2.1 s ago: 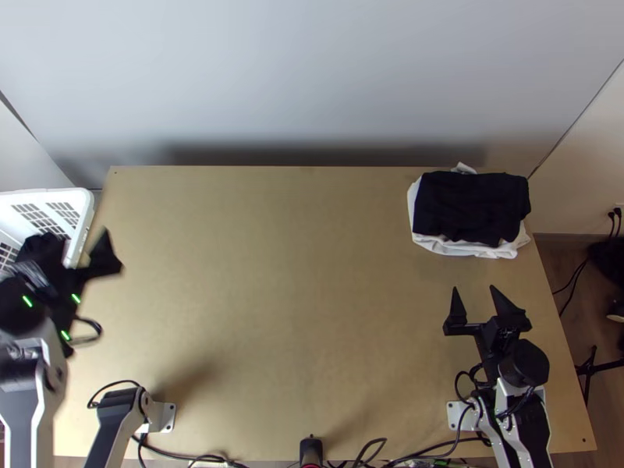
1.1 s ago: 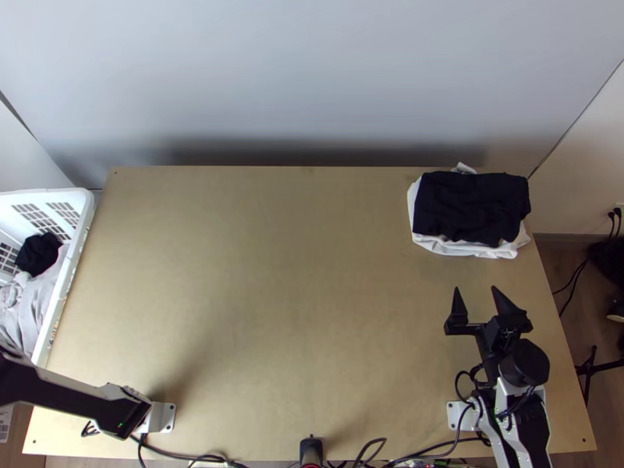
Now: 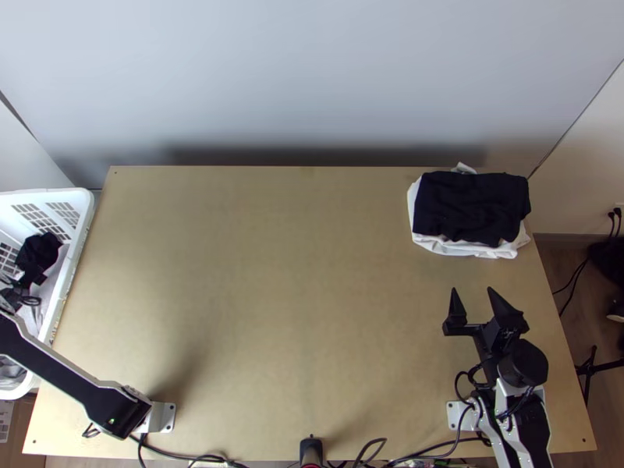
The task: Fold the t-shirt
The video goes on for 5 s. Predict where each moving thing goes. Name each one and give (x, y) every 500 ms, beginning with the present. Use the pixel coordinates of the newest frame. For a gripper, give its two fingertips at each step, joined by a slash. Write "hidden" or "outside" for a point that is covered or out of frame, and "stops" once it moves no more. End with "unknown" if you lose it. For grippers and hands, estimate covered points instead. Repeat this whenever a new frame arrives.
light grey t-shirt: (23, 314) (26, 314) (26, 296) (23, 230) (122, 216) (218, 258) (251, 276) (269, 280) stops
robot's left gripper: (21, 303)/(42, 281) (39, 308)/(51, 295) (20, 277)/(21, 276) outside (74, 176)/(75, 176) (226, 258)/(227, 259) (295, 291)/(296, 292) (336, 281)/(351, 290) (289, 218)/(314, 223) (186, 233)/(215, 232) (155, 259)/(186, 254)
robot's right gripper: (449, 288)/(488, 287) (449, 288)/(487, 287) (450, 288)/(487, 287) (451, 288)/(489, 287) (451, 288)/(489, 287) (452, 288)/(490, 287) (456, 286)/(494, 288) (459, 286)/(495, 290) (458, 286)/(494, 290) (457, 283)/(493, 286) (456, 262)/(493, 265)

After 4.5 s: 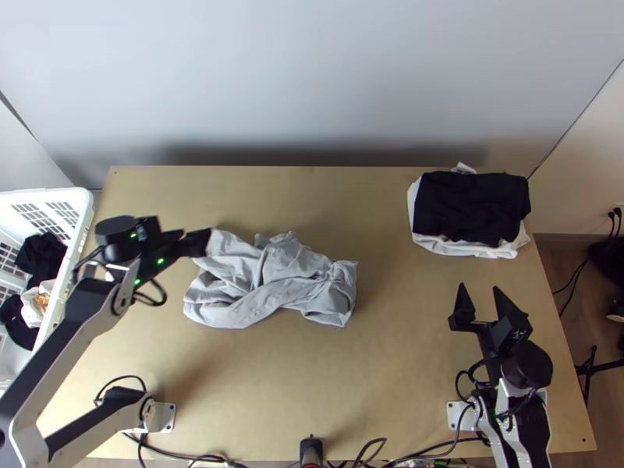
light grey t-shirt: (269, 280) (269, 280) (269, 280) (269, 280) (269, 280) (269, 280) (270, 280) (271, 280) (271, 280) (271, 280) (285, 272)
robot's left gripper: (186, 233)/(215, 232) (155, 259)/(186, 254) (147, 276)/(178, 269) (144, 273)/(174, 267) (143, 267)/(174, 262) (148, 265)/(178, 260) stops
robot's right gripper: (457, 283)/(493, 286) (456, 262)/(493, 265) (388, 268)/(423, 260) (319, 291)/(345, 265) (291, 263)/(316, 238) (310, 270)/(338, 250) (329, 279)/(348, 267) (334, 237)/(334, 237) (333, 255)/(355, 244) (335, 273)/(353, 265) (349, 229)/(349, 229)

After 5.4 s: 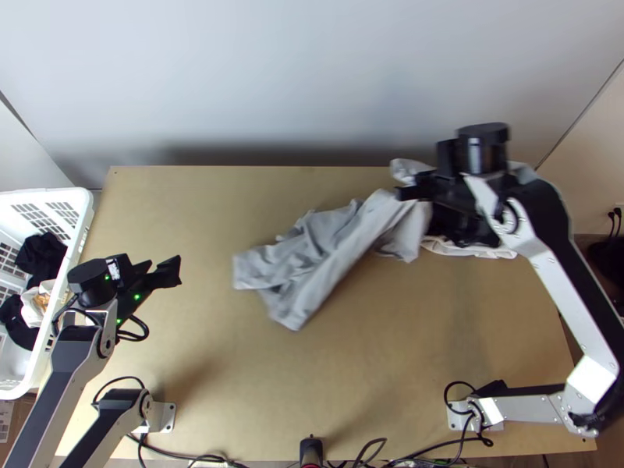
light grey t-shirt: (331, 244) (344, 254) (351, 260) (351, 260) (351, 260) (343, 253) (317, 254) (282, 290) stops
robot's left gripper: (152, 263)/(182, 258) (163, 267)/(193, 264) (184, 281)/(212, 281) (186, 284)/(214, 283) (185, 284)/(212, 283) (186, 284)/(214, 283) (190, 285)/(218, 285) (191, 285)/(219, 285) (191, 281)/(219, 281) stops
robot's right gripper: (412, 176)/(412, 176) (427, 228)/(456, 226) (380, 239)/(412, 228) (322, 252)/(348, 233) (319, 243)/(327, 236) (312, 192)/(312, 192) (273, 200)/(274, 199) (234, 264)/(259, 222) (322, 223)/(353, 204) (350, 257)/(379, 246) (365, 270)/(375, 267)

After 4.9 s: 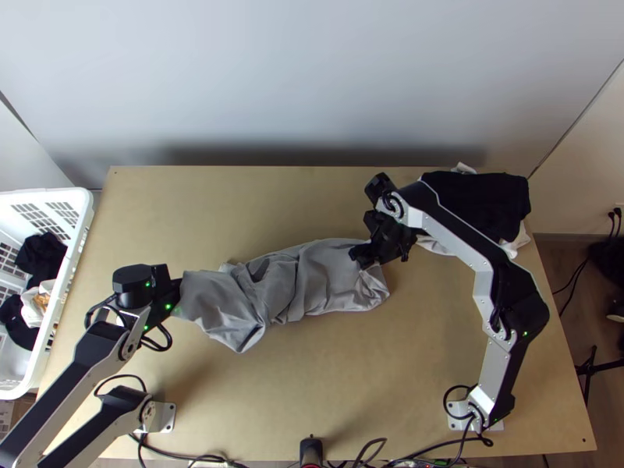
light grey t-shirt: (283, 290) (291, 287) (313, 291) (321, 293) (317, 294) (318, 294) (320, 294) (320, 294) (320, 294) (318, 292) (316, 283)
robot's left gripper: (194, 280)/(214, 279) (192, 283)/(213, 281) (189, 285)/(212, 284) (175, 280)/(204, 277) (130, 268)/(162, 263) (98, 278)/(133, 272) (121, 277)/(154, 270) (130, 278)/(162, 272) (133, 282)/(165, 276) stops
robot's right gripper: (360, 270)/(377, 264) (400, 263)/(401, 263) (477, 302)/(480, 302) (451, 287)/(489, 275) (351, 247)/(383, 226) (300, 257)/(328, 237) (309, 263)/(335, 249) (275, 269)/(298, 248) (251, 291)/(271, 268) (260, 280)/(261, 279) (255, 208)/(256, 207)

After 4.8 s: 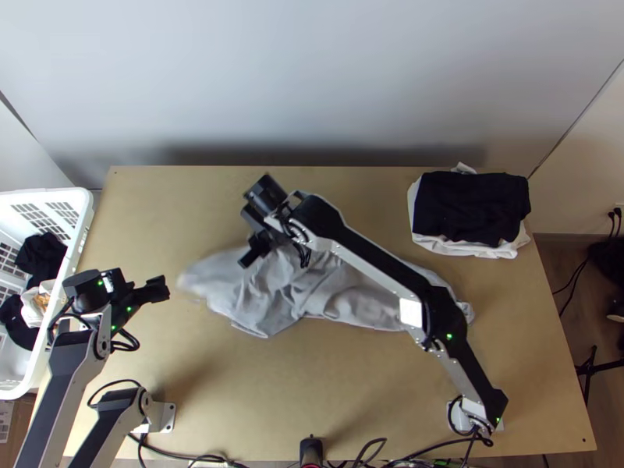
light grey t-shirt: (315, 288) (318, 275) (322, 263) (324, 255) (324, 255) (324, 255) (324, 255) (323, 255) (320, 253) (318, 250) (318, 246)
robot's left gripper: (135, 285)/(166, 278) (139, 287)/(170, 282) (146, 286)/(177, 282) (163, 287)/(193, 284) (171, 289)/(201, 286) (173, 291)/(203, 288) (175, 288)/(205, 286) (173, 289)/(203, 287) (171, 288)/(201, 285) (174, 289)/(203, 286) (181, 288)/(210, 286)
robot's right gripper: (251, 243)/(251, 242) (276, 180)/(283, 175) (321, 187)/(355, 170) (381, 259)/(413, 244) (388, 308)/(417, 289) (381, 322)/(407, 300) (365, 333)/(387, 306) (360, 321)/(380, 298) (370, 303)/(372, 300) (371, 279)/(371, 278) (386, 264)/(387, 263)

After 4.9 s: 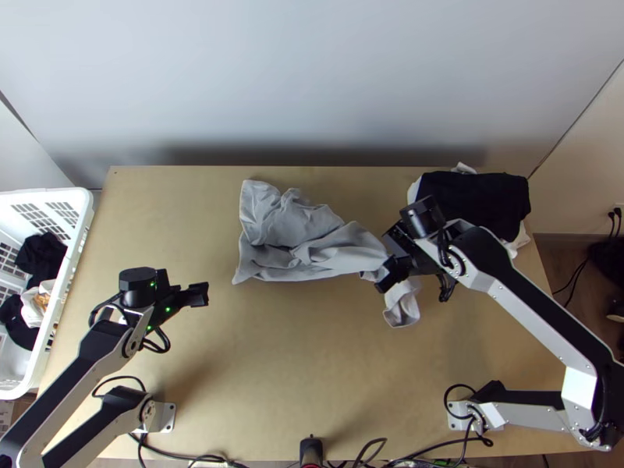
light grey t-shirt: (318, 246) (321, 246) (323, 246) (325, 246) (324, 248) (324, 245) (326, 236) (334, 238) (342, 244) (351, 250) (355, 248)
robot's left gripper: (180, 288)/(209, 286) (203, 297)/(230, 292) (234, 282)/(256, 277) (247, 284)/(261, 281) (251, 266)/(251, 266) (219, 216)/(219, 216) (188, 196)/(188, 196) (225, 261)/(237, 246) (237, 292)/(255, 287) (262, 308)/(281, 309) (298, 295)/(318, 292)
robot's right gripper: (382, 265)/(383, 265) (391, 262)/(392, 261) (391, 266)/(392, 265) (391, 265)/(392, 265) (391, 266)/(392, 265) (407, 243)/(408, 242) (447, 208)/(449, 208) (446, 216)/(448, 215) (413, 224)/(414, 223) (407, 193)/(409, 192) (417, 189)/(418, 188)

